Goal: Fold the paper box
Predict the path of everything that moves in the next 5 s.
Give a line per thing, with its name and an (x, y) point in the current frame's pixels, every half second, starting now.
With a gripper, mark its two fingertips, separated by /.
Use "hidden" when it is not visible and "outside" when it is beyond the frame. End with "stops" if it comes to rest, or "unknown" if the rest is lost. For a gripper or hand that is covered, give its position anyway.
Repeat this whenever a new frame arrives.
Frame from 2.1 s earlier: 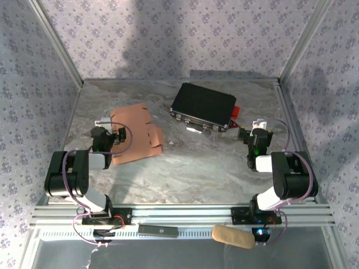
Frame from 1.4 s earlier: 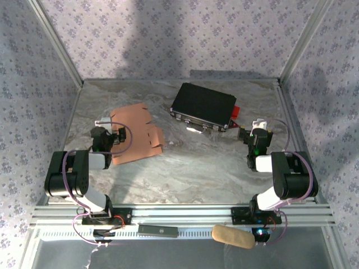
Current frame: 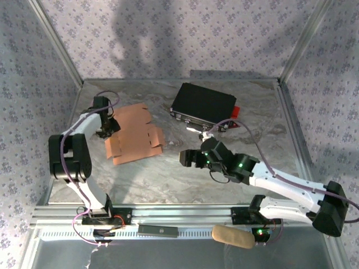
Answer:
orange cardboard box: (134, 134) (142, 139) (153, 143) (153, 143) (153, 143) (153, 143) (153, 143) (153, 142) (151, 140) (155, 134) (161, 132)
robot's left gripper: (109, 134)/(116, 130) (126, 149)/(132, 146) (131, 148)/(143, 142) (143, 171)/(151, 162) (123, 154)/(126, 146) (130, 153)/(135, 147) (132, 156)/(137, 150) (133, 156)/(138, 150) (134, 155)/(141, 150) (146, 155)/(161, 159) (151, 148)/(164, 155)
robot's right gripper: (182, 155)/(200, 154) (181, 151)/(198, 154) (187, 152)/(203, 156) (183, 152)/(197, 158) (178, 154)/(189, 161) (182, 139)/(189, 147) (181, 135)/(186, 143) (180, 134)/(182, 140) (180, 136)/(180, 136) (182, 127)/(182, 127) (190, 129)/(190, 129)

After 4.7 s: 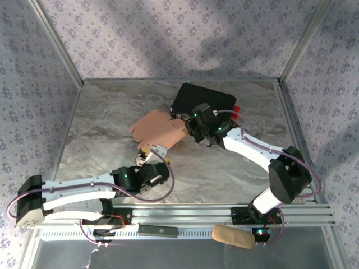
orange cardboard box: (159, 131) (163, 132) (165, 127) (169, 124) (171, 123) (176, 119) (199, 140) (206, 149) (204, 147) (202, 143) (201, 140)
robot's left gripper: (148, 151)/(163, 158) (153, 146)/(160, 150) (163, 146)/(163, 146) (166, 143)/(166, 143) (164, 142)/(164, 142) (153, 130)/(162, 135) (129, 128)/(142, 131) (142, 132)/(152, 134) (149, 148)/(155, 146) (169, 142)/(172, 141) (175, 136)/(177, 134)
robot's right gripper: (187, 126)/(187, 127) (191, 128)/(191, 128) (193, 118)/(199, 129) (178, 124)/(184, 132) (180, 126)/(180, 127) (188, 120)/(188, 120) (204, 131)/(204, 132) (208, 125)/(208, 125) (210, 126)/(210, 126) (212, 121)/(212, 121) (214, 119)/(214, 120)

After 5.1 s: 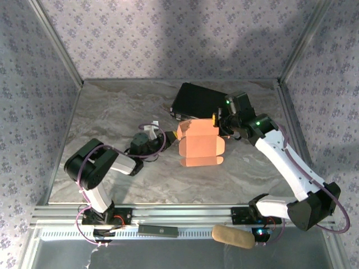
orange cardboard box: (201, 140) (200, 140) (201, 140) (201, 142) (202, 153) (194, 151) (196, 156) (196, 154) (197, 153) stops
robot's left gripper: (176, 136)/(177, 134) (174, 134)/(175, 132) (181, 136)/(183, 135) (181, 139)/(183, 137) (165, 149)/(170, 146) (153, 147)/(161, 144) (146, 142)/(154, 139) (149, 151)/(153, 151) (160, 150)/(163, 150) (171, 152)/(173, 154) (172, 153)/(177, 156)
robot's right gripper: (214, 119)/(214, 119) (215, 119)/(215, 119) (214, 117)/(214, 117) (214, 118)/(214, 118) (206, 126)/(206, 126) (200, 129)/(200, 129) (197, 133)/(197, 133) (193, 132)/(193, 132) stops

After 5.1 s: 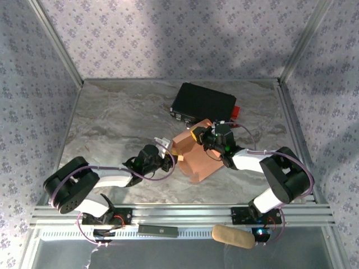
orange cardboard box: (198, 151) (198, 152) (197, 155) (197, 154) (195, 154) (187, 142) (176, 146) stops
robot's left gripper: (172, 153)/(177, 155) (175, 152)/(180, 155) (173, 150)/(179, 152) (174, 148)/(178, 149) (175, 145)/(175, 145) (162, 135)/(162, 135) (154, 136)/(154, 136) stops
robot's right gripper: (192, 131)/(192, 131) (193, 134)/(193, 134) (192, 135)/(193, 135) (193, 135)/(193, 135) (191, 136)/(193, 142) (213, 118)/(218, 127) (196, 106)/(203, 114) (185, 113)/(192, 119) (182, 120)/(188, 125) (182, 120)/(185, 123) (189, 131)/(196, 137)

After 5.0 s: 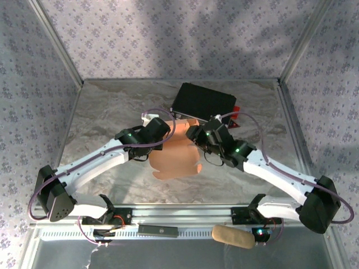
orange cardboard box: (175, 148) (176, 146) (177, 146) (174, 142) (170, 136) (170, 134) (169, 132) (168, 132) (167, 130) (167, 129) (171, 131)
robot's left gripper: (153, 137)/(153, 137) (153, 135)/(154, 135) (154, 135)/(154, 135) (154, 136)/(154, 136) (150, 124)/(150, 124) (156, 120)/(156, 120) (157, 119)/(157, 119) (157, 119)/(157, 119) (155, 117)/(155, 117) (153, 117)/(153, 118) (152, 119)/(153, 119)
robot's right gripper: (189, 131)/(196, 137) (190, 135)/(197, 140) (189, 133)/(196, 137) (183, 133)/(188, 135) (216, 110)/(221, 111) (206, 120)/(208, 120) (199, 123)/(201, 122) (192, 124)/(194, 122) (186, 121)/(191, 119) (185, 119)/(189, 117) (187, 119)/(187, 119)

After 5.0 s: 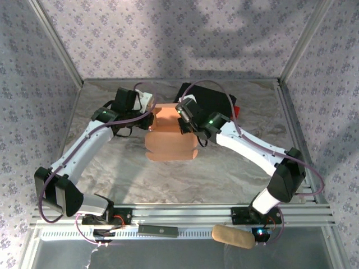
orange cardboard box: (171, 131) (173, 130) (173, 130) (173, 131) (175, 133) (175, 132) (175, 133) (175, 133) (176, 134) (175, 137) (174, 138)
robot's left gripper: (152, 119)/(153, 119) (153, 119)/(154, 119) (154, 119)/(154, 119) (155, 120)/(155, 120) (155, 120)/(156, 120) (155, 120)/(156, 120) (156, 120)/(156, 120) (156, 120)/(156, 120) (156, 120)/(156, 120) (157, 123)/(160, 124) (158, 123)/(159, 123)
robot's right gripper: (187, 119)/(187, 119) (187, 117)/(190, 117) (187, 117)/(191, 116) (187, 120)/(194, 118) (191, 116)/(193, 116) (190, 117)/(194, 116) (187, 114)/(197, 112) (189, 111)/(196, 110) (191, 113)/(193, 113) (192, 117)/(193, 117) (193, 118)/(194, 118)

